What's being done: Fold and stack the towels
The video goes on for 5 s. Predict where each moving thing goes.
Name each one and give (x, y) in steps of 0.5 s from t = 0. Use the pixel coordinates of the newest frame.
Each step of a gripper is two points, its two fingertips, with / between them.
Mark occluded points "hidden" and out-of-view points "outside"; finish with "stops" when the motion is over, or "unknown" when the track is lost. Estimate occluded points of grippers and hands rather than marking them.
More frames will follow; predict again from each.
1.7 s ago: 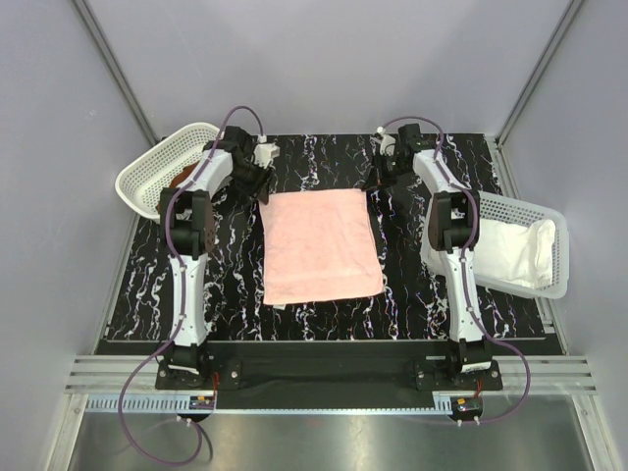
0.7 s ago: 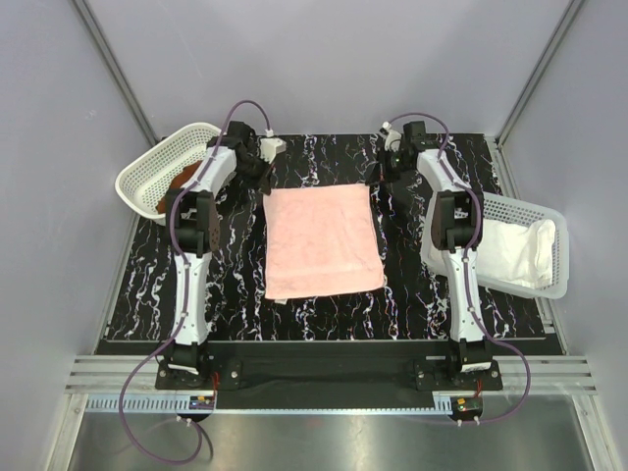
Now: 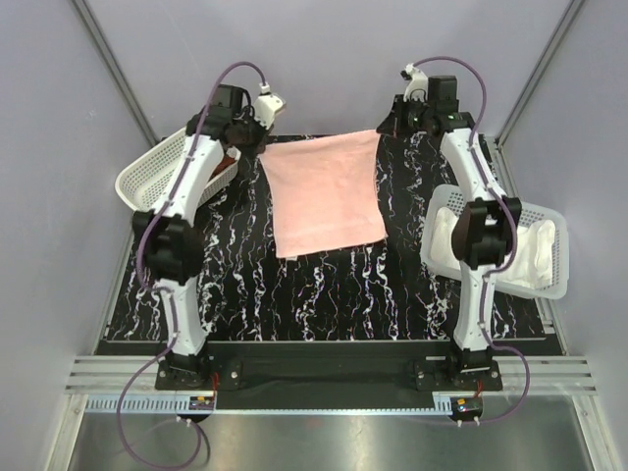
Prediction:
pink towel: (325, 193) (328, 211) (326, 225) (319, 235) (322, 232) (323, 227) (325, 237) (327, 244) (329, 250) stops
robot's left gripper: (264, 150)/(264, 150) (266, 163)/(266, 163) (264, 183)/(264, 183) (271, 185)/(271, 185) (268, 186)/(268, 186) (264, 176)/(264, 176) (269, 207)/(269, 207) (271, 240)/(271, 240) (272, 255)/(272, 255) (267, 259)/(276, 265) (265, 270)/(277, 271)
robot's right gripper: (379, 130)/(379, 130) (403, 147)/(403, 147) (394, 156)/(394, 156) (365, 176)/(365, 176) (369, 171)/(369, 171) (376, 170)/(376, 170) (383, 194)/(383, 194) (387, 223)/(387, 223) (390, 239)/(390, 239) (388, 245)/(394, 247) (379, 256)/(390, 257)

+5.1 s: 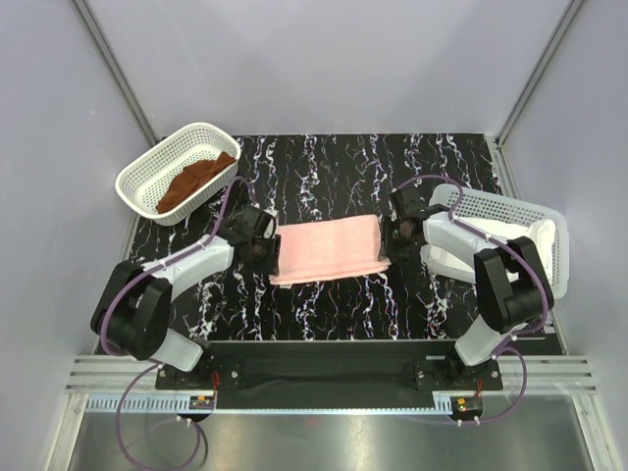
pink towel: (329, 250) (329, 250) (326, 254) (327, 259) (327, 260) (326, 260) (325, 260) (323, 260) (321, 261) (337, 252) (387, 225)
robot's left gripper: (266, 272)/(278, 273) (273, 271)/(273, 271) (270, 267)/(270, 267) (264, 287)/(272, 287) (273, 252)/(285, 253) (258, 260)/(268, 259) (272, 258)/(283, 257) (264, 260)/(274, 258) (263, 260)/(273, 258) (249, 235)/(262, 234) (253, 231)/(267, 230)
robot's right gripper: (380, 259)/(391, 260) (387, 262)/(387, 262) (386, 261)/(386, 261) (387, 276)/(395, 277) (375, 250)/(380, 251) (369, 249)/(384, 250) (361, 243)/(381, 243) (359, 249)/(378, 250) (364, 257)/(366, 257) (381, 244)/(381, 244) (420, 201)/(420, 201)

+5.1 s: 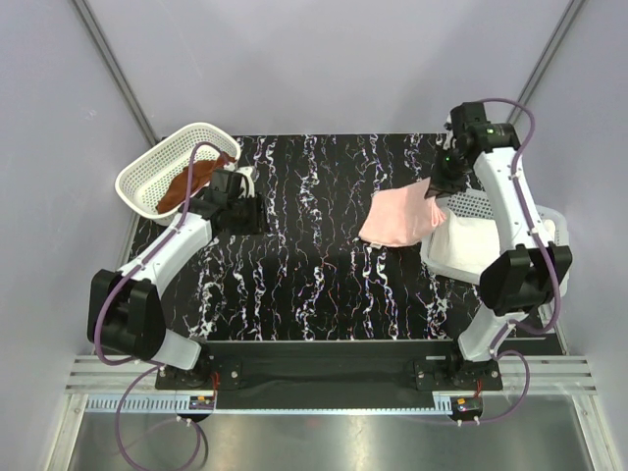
pink towel: (403, 216) (449, 212) (467, 218) (481, 230) (496, 242) stops
robot's left gripper: (256, 231)/(269, 230) (263, 229)/(275, 229) (269, 226)/(280, 226) (269, 217)/(281, 217) (272, 208)/(285, 209) (273, 208)/(287, 209) (268, 197)/(283, 198) (262, 194)/(278, 194) (234, 177)/(253, 176) (189, 145)/(207, 142) (217, 167)/(221, 167)
robot's right gripper: (430, 198)/(430, 198) (496, 205)/(496, 205) (521, 226)/(521, 226) (535, 229)/(535, 229) (536, 228)/(557, 239) (539, 210)/(552, 219) (537, 235)/(547, 243) (541, 253)/(552, 261) (533, 239)/(548, 252) (484, 173)/(510, 195) (454, 166)/(479, 183)

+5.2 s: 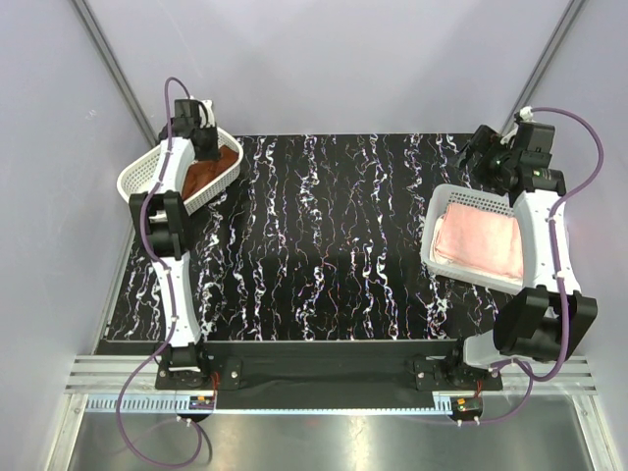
brown towel: (197, 178) (227, 146) (275, 213) (289, 241) (295, 249) (310, 262) (329, 275) stops
robot's left gripper: (218, 158)/(218, 158) (229, 87)/(229, 87) (298, 264)/(298, 264) (316, 293)/(319, 295) (263, 256)/(284, 255) (233, 230)/(254, 222) (273, 206)/(288, 202) (295, 210)/(307, 208) (303, 208)/(311, 207) (306, 204)/(306, 204) (282, 202)/(287, 201)
robot's right gripper: (451, 162)/(477, 178) (439, 153)/(466, 168) (418, 171)/(446, 182) (341, 198)/(364, 202) (311, 225)/(326, 224) (353, 263)/(353, 263) (350, 235)/(361, 234) (366, 208)/(376, 204) (369, 206)/(377, 202) (362, 203)/(367, 200) (366, 204)/(366, 204)

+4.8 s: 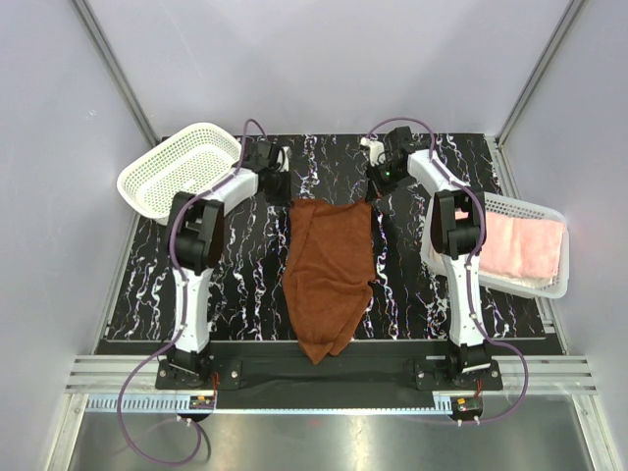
brown towel: (328, 272) (326, 268) (326, 268) (326, 267) (318, 200) (324, 211) (329, 232) (323, 218) (320, 202) (322, 213) (322, 216)
robot's left gripper: (292, 205)/(292, 205) (276, 200)/(288, 198) (277, 202)/(285, 201) (282, 202)/(282, 202) (257, 115)/(257, 115) (236, 152)/(236, 152) (237, 125)/(237, 125) (261, 122)/(261, 122) (269, 134)/(269, 134) (268, 162)/(268, 162) (274, 201)/(274, 201)
robot's right gripper: (366, 202)/(366, 202) (366, 204)/(366, 204) (366, 204)/(366, 204) (366, 201)/(366, 201) (386, 115)/(386, 115) (414, 169)/(414, 169) (423, 132)/(423, 132) (374, 121)/(374, 121) (365, 138)/(365, 138) (373, 170)/(373, 170) (376, 189)/(376, 189)

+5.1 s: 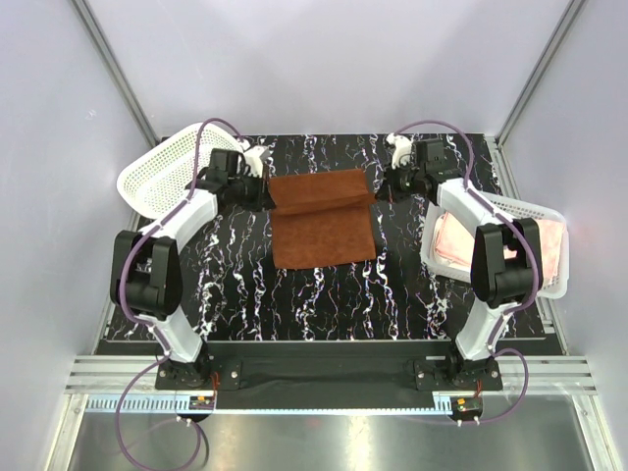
brown towel: (322, 216) (322, 221) (322, 226) (324, 230) (325, 232) (325, 232) (324, 237) (327, 247) stops
robot's left gripper: (275, 206)/(275, 206) (272, 203)/(272, 203) (276, 243)/(276, 243) (276, 252)/(277, 252) (269, 267)/(280, 268) (267, 267)/(279, 266) (270, 274)/(270, 274) (266, 248)/(280, 248) (266, 217)/(279, 218) (273, 205)/(284, 208) (277, 206)/(285, 208)
robot's right gripper: (376, 197)/(376, 197) (376, 203)/(376, 203) (373, 245)/(373, 245) (378, 240)/(378, 240) (376, 246)/(384, 245) (369, 256)/(378, 257) (379, 271)/(379, 271) (374, 264)/(387, 265) (371, 215)/(385, 213) (372, 211)/(382, 207) (371, 212)/(378, 209)

